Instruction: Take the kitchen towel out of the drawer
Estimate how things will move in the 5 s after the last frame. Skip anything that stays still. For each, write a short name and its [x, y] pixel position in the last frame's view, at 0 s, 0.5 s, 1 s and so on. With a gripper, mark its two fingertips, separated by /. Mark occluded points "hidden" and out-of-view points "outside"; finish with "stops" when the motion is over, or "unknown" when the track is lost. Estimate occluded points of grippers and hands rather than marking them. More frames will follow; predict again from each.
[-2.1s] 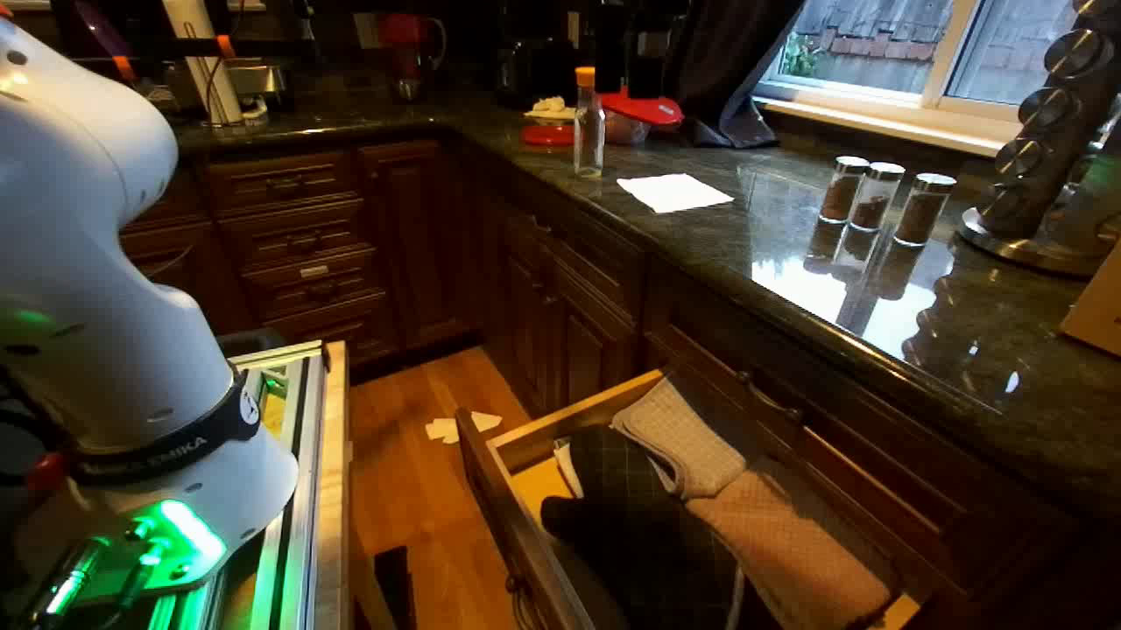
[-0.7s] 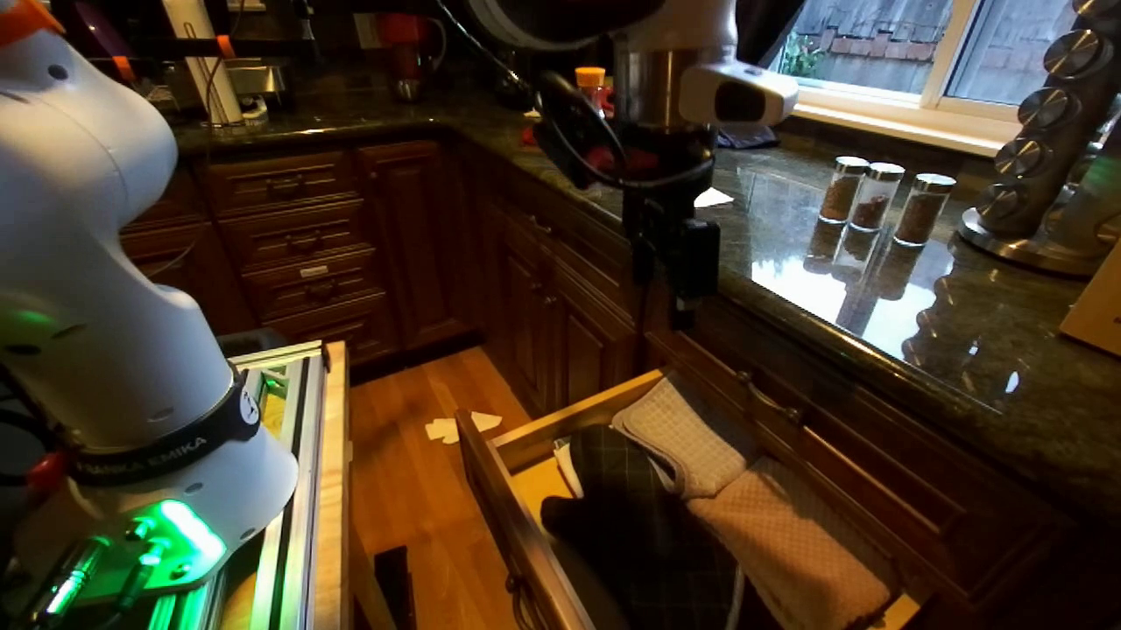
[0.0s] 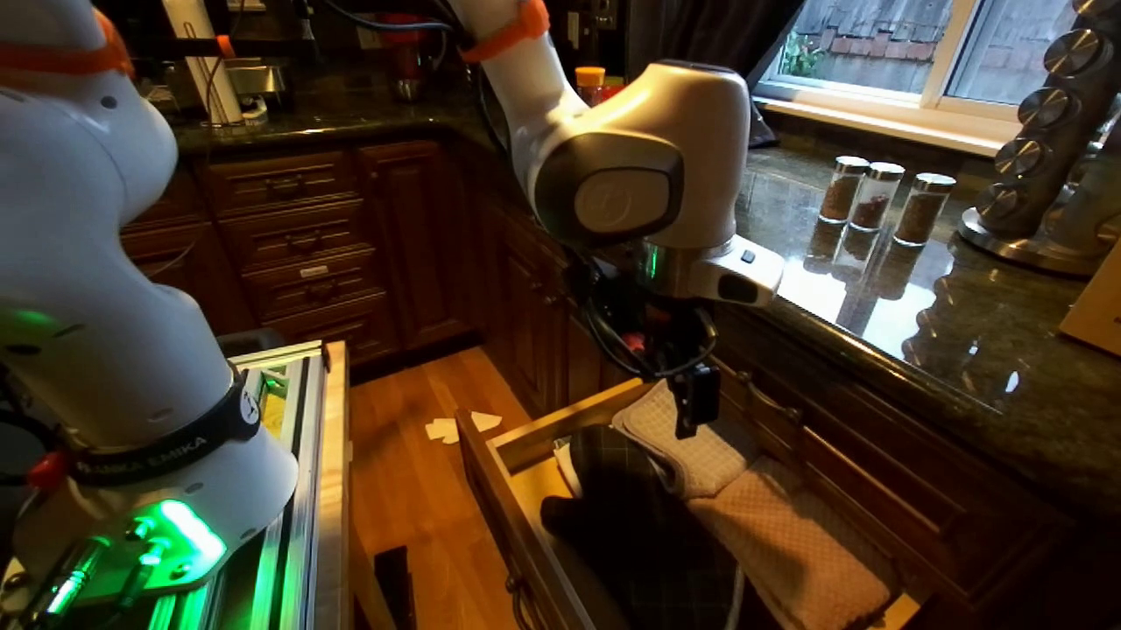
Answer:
gray quilted kitchen towel: [680, 437] [680, 437] [680, 437] [680, 437] [680, 438] [679, 443] [678, 446] [676, 440] [666, 434] [650, 420] [631, 385]
gripper: [684, 432]/[650, 382] [685, 431]/[652, 381] [673, 459]/[645, 407] [686, 488]/[660, 435] [703, 494]/[678, 441] [693, 490]/[677, 450] [688, 483]/[680, 462] [688, 454]/[686, 448] [648, 434]/[645, 428] [617, 408]/[614, 403] [629, 347]/[626, 341]

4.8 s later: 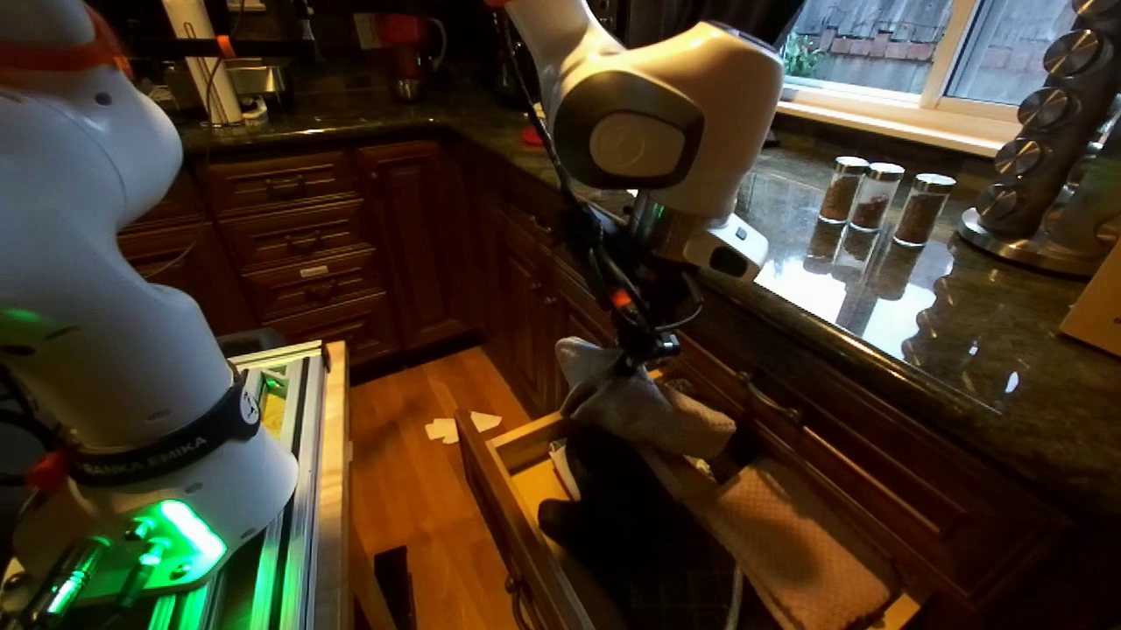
gray quilted kitchen towel: [641, 404] [620, 355] [645, 304] [666, 245] [687, 185] [705, 139] [720, 122] [732, 148] [745, 190] [759, 222] [772, 229]
white paper napkin: hidden [674, 193] [674, 193] hidden hidden hidden [674, 193] [663, 201] [647, 211] [636, 219] [636, 219]
gripper: [623, 377]/[620, 371] [641, 295]/[637, 290] [656, 215]/[651, 211] [675, 148]/[669, 145] [682, 126]/[676, 124] [703, 11]/[696, 11] [716, 17]/[710, 18] [754, 86]/[747, 85] [778, 150]/[771, 148] [813, 177]/[784, 175] [816, 105]/[750, 117]

